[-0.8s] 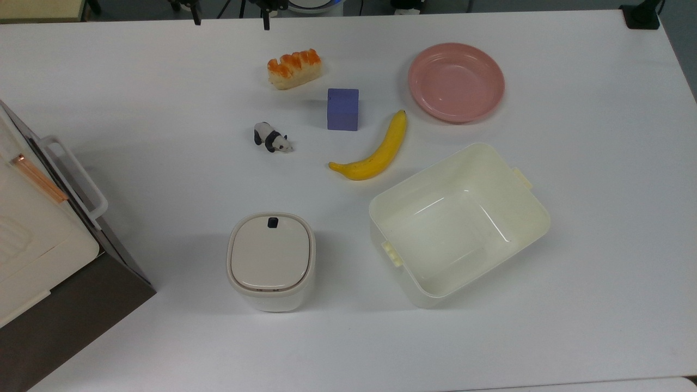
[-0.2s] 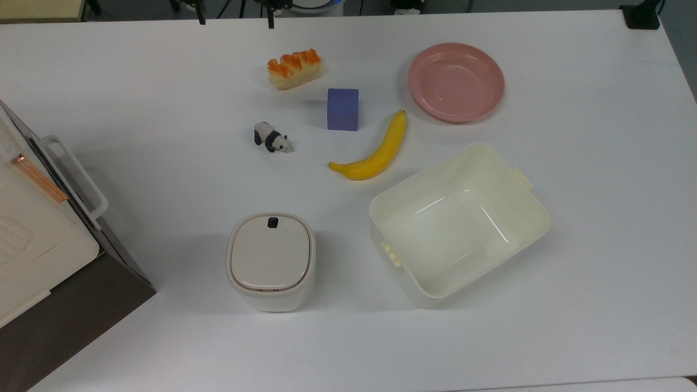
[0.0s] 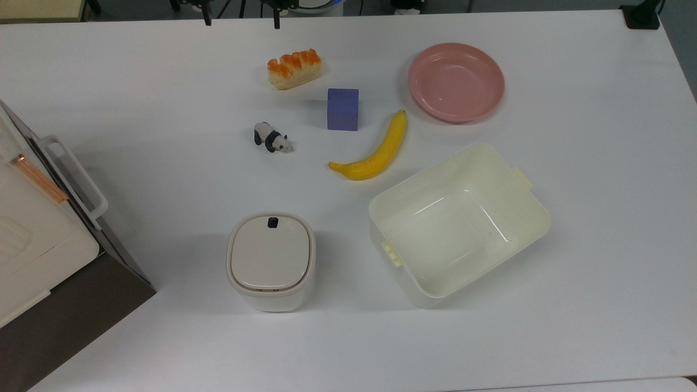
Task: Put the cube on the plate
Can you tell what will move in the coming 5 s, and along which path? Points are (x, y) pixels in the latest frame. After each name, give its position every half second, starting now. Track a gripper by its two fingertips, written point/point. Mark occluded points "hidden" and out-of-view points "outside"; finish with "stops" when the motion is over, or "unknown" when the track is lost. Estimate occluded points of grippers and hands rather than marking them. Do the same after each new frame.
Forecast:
purple cube: (343, 109) (343, 109) (343, 109) (343, 109) (343, 109) (343, 109) (343, 109) (342, 111) (354, 109) (414, 87) (447, 77)
gripper: (213, 22)/(274, 24) (245, 38)/(305, 36) (282, 44)/(340, 38) (287, 62)/(342, 61) (321, 72)/(369, 72) (331, 82)/(376, 81) (326, 100)/(370, 105) (328, 111)/(357, 114) (335, 112)/(363, 114) (401, 89)/(426, 86) (434, 74)/(462, 67)

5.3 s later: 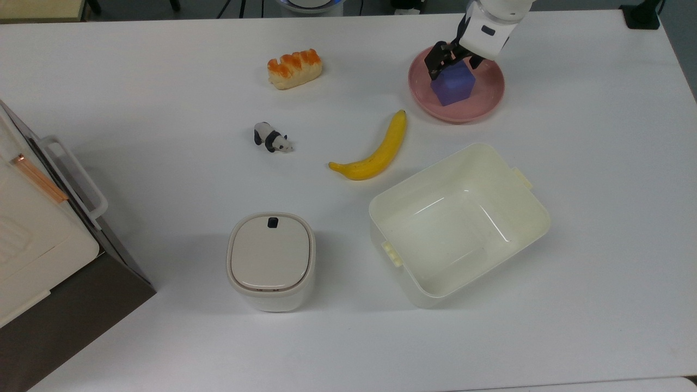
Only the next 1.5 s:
gripper: (435, 77)/(471, 67) (420, 81)/(463, 74) (334, 80)/(388, 82) (246, 44)/(304, 49)

